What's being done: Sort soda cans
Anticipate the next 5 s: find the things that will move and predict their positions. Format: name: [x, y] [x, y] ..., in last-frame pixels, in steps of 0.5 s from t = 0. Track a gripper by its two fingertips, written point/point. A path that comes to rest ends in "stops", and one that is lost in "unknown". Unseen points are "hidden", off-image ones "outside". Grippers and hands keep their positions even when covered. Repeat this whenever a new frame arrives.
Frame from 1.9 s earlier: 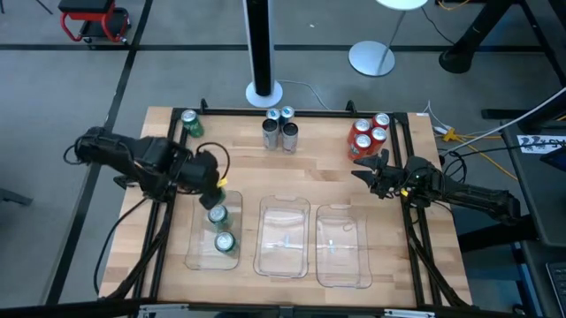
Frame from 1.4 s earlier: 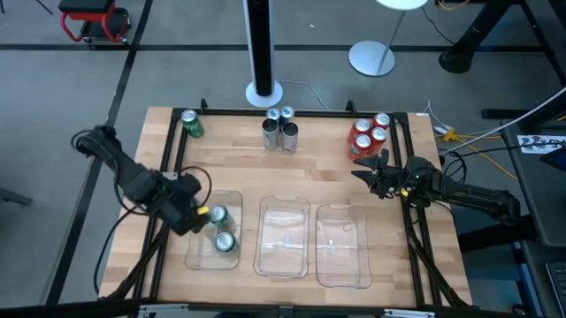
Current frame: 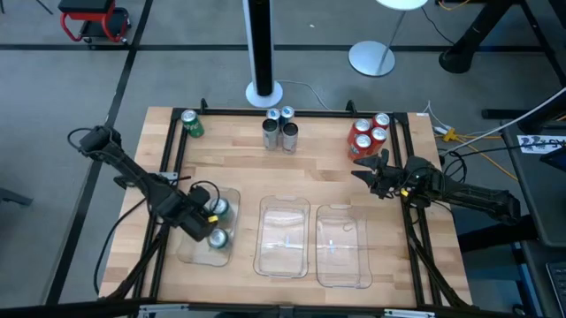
robot's left gripper: [195, 208]/[209, 218] [198, 200]/[212, 210] [199, 201]/[214, 214] [186, 183]/[204, 196] [204, 163]/[222, 176] [212, 137]/[230, 148] [183, 111]/[205, 116] [182, 108]/[203, 111] [179, 109]/[200, 112] [179, 112]/[198, 117] [179, 114]/[198, 119]

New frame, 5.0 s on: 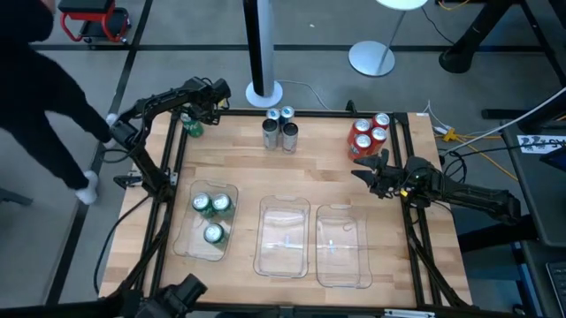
robot's left gripper: [179, 114]/[198, 119] [182, 115]/[201, 120] [184, 116]/[203, 123] [184, 115]/[203, 121] [178, 111]/[198, 115] [177, 114]/[196, 120] [180, 118]/[198, 124] [184, 120]/[203, 125] [187, 119]/[206, 125] [188, 119]/[206, 125] [192, 120]/[210, 126]

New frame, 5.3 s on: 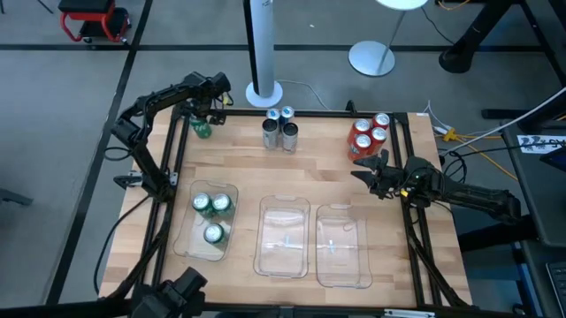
green soda can: [200, 126] [201, 126] [204, 127] [205, 125] [207, 127] [216, 145] [212, 184] [197, 211] [188, 221] hidden hidden
robot's left gripper: [191, 118]/[209, 124] [190, 119]/[209, 122] [195, 124]/[213, 127] [198, 123]/[213, 126] [200, 120]/[215, 124] [212, 138]/[226, 145] [210, 175]/[222, 184] [190, 201]/[203, 211] [185, 217]/[198, 228] [189, 222]/[201, 234] [187, 220]/[201, 235]

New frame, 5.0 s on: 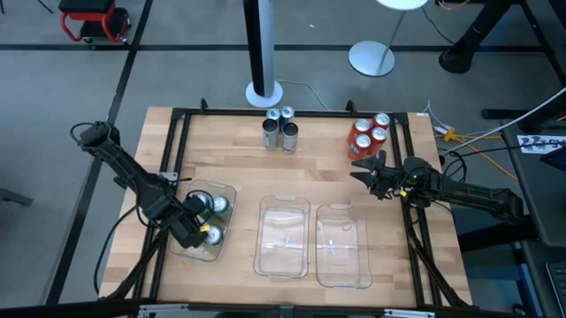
robot's left gripper: [187, 220]/[201, 235] [184, 213]/[199, 226] [217, 184]/[224, 205] [220, 152]/[235, 172] [240, 149]/[249, 172] [239, 133]/[251, 155] stops
robot's right gripper: [350, 174]/[351, 164] [350, 174]/[351, 164] [350, 172]/[353, 161] [351, 168]/[355, 155] [343, 151]/[347, 138] [312, 130]/[309, 115] [292, 129]/[286, 114] [291, 131]/[286, 116] [288, 139]/[283, 124] [292, 141]/[286, 126] [296, 144]/[289, 128]

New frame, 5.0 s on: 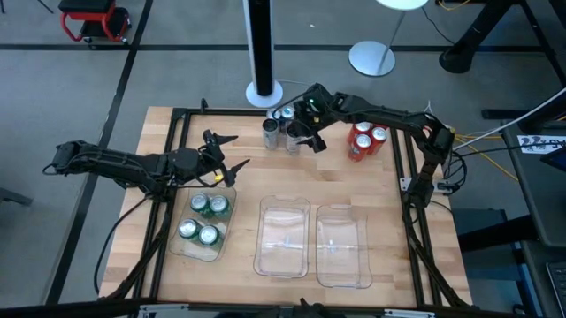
silver can with black top: [293, 140] [293, 140] [293, 140] [293, 140] [292, 140] [292, 140] [291, 140] [295, 156] [299, 173] [302, 190] [298, 201]
robot's right gripper: [296, 144]/[289, 128] [294, 145]/[286, 126] [295, 142]/[289, 123] [293, 144]/[287, 125] [293, 146]/[289, 128] [291, 148]/[285, 129] [288, 149]/[283, 134] [290, 143]/[285, 130] [300, 167]/[291, 154] [304, 200]/[293, 188] [302, 216]/[290, 205]

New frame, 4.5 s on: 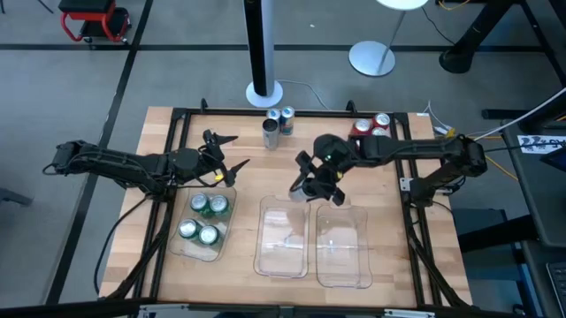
silver can with black top: [302, 190] [298, 201] [293, 212] stops
robot's right gripper: [304, 200]/[293, 188] [302, 216]/[290, 205] [296, 223]/[284, 213] [296, 224]/[280, 213] [297, 223]/[281, 210] [295, 199]/[281, 183] [285, 148]/[279, 128] [280, 127]/[278, 107] [271, 128]/[271, 105] [266, 133]/[268, 112] [267, 135]/[270, 115]

